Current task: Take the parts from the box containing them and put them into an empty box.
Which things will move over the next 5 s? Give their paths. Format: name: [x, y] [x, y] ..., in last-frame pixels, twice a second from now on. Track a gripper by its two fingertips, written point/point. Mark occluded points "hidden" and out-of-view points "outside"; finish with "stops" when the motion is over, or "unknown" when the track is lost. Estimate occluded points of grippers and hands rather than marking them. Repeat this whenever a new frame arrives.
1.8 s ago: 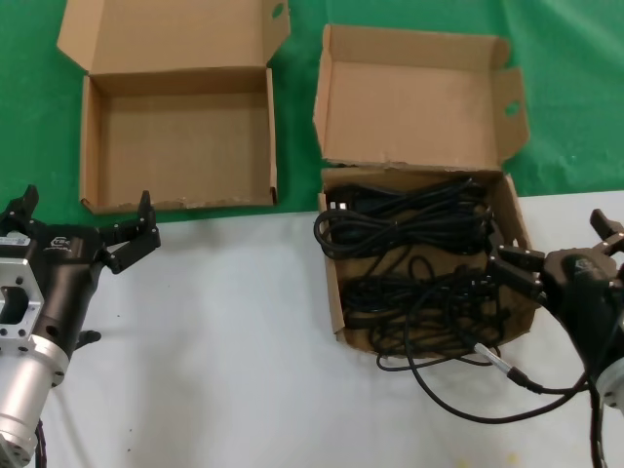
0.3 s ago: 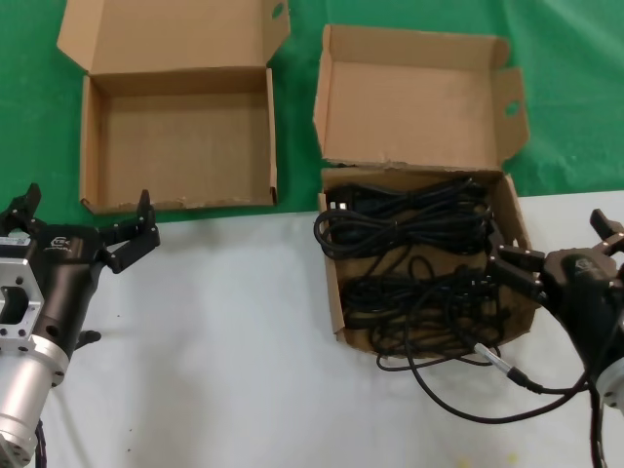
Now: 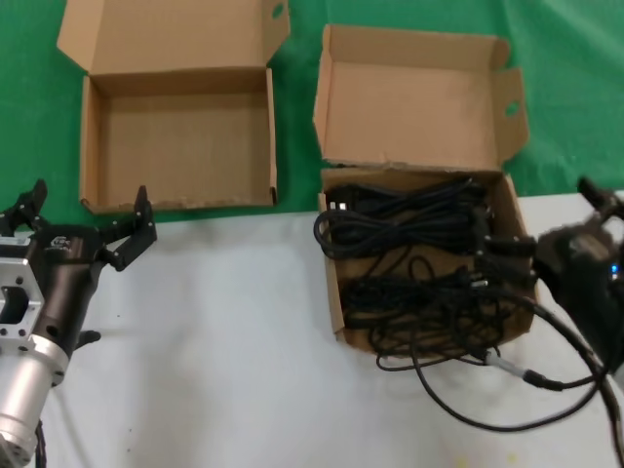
bundled black power cable: [402, 231] [402, 231] [402, 231] [402, 231] [402, 231] [400, 221] [333, 167] [256, 107] [203, 85] [203, 115] [215, 141]
robot's left gripper: [42, 183]/[142, 188] [60, 177]/[129, 181] [79, 174]/[113, 176] [92, 173]/[102, 173] stops
robot's right gripper: [472, 214]/[577, 180] [429, 315]/[466, 196] [469, 336]/[435, 229] [459, 305]/[415, 222] [443, 273]/[413, 219] [424, 242]/[409, 216] [387, 203]/[383, 194] [273, 107]/[269, 98] [191, 79]/[187, 70] [190, 73]/[186, 59] [203, 48]/[202, 4]

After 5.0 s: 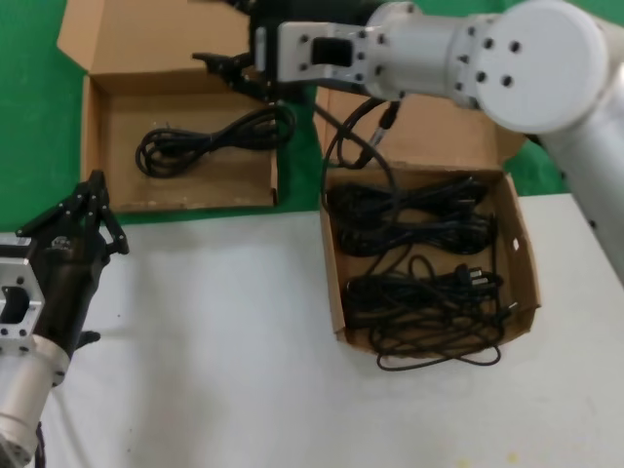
robot's left gripper: [93, 173]/[100, 173] [93, 173]/[100, 173] [93, 173]/[100, 173] [87, 174]/[105, 175] [72, 177]/[114, 179] [47, 185]/[131, 188] [32, 193]/[138, 196] [28, 196]/[137, 199] stops
robot's right gripper: [199, 52]/[197, 12] [267, 32]/outside [304, 59]/outside [319, 81]/outside [349, 106]/[443, 26] [386, 134]/[485, 75] [427, 168]/[528, 128] [469, 207]/[570, 186] [483, 221]/[583, 205] stops

